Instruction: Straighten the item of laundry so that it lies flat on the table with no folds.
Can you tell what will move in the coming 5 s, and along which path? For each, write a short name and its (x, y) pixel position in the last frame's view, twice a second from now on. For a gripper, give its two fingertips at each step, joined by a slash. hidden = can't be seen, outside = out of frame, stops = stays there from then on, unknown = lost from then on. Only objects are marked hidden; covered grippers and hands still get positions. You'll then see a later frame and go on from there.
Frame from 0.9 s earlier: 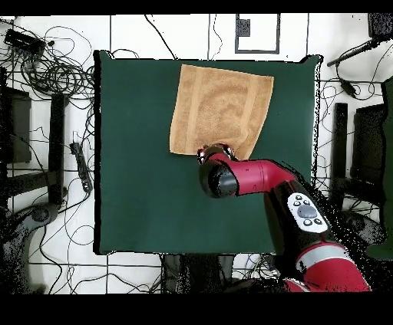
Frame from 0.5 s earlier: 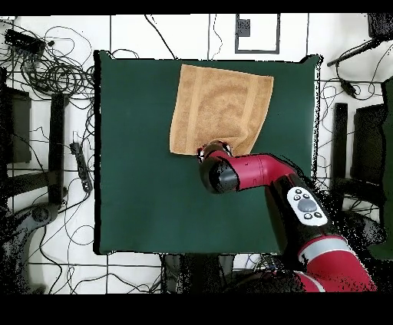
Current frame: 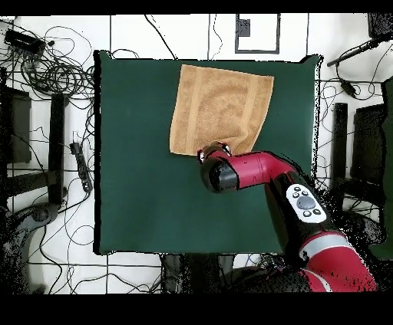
gripper: (206, 147)/(217, 144) (207, 147)/(218, 144) (216, 156)/(228, 153) (221, 161)/(232, 157) (219, 164)/(229, 160) (220, 170)/(231, 165) (223, 176)/(233, 172) (221, 175)/(231, 170) (221, 176)/(231, 171) (223, 179)/(232, 173) (225, 182)/(233, 174)

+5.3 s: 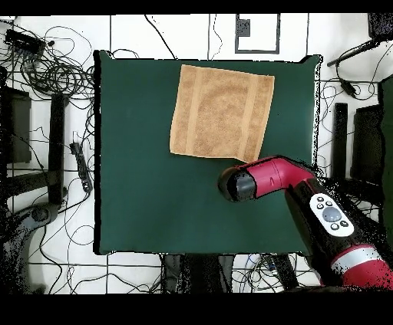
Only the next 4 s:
gripper: (227, 182)/(235, 175) (232, 172)/(243, 165) (237, 159)/(250, 153) (229, 152)/(241, 145) (224, 151)/(236, 145) (227, 152)/(239, 147) (225, 149)/(238, 144) (231, 145)/(244, 140) (239, 134)/(254, 130)

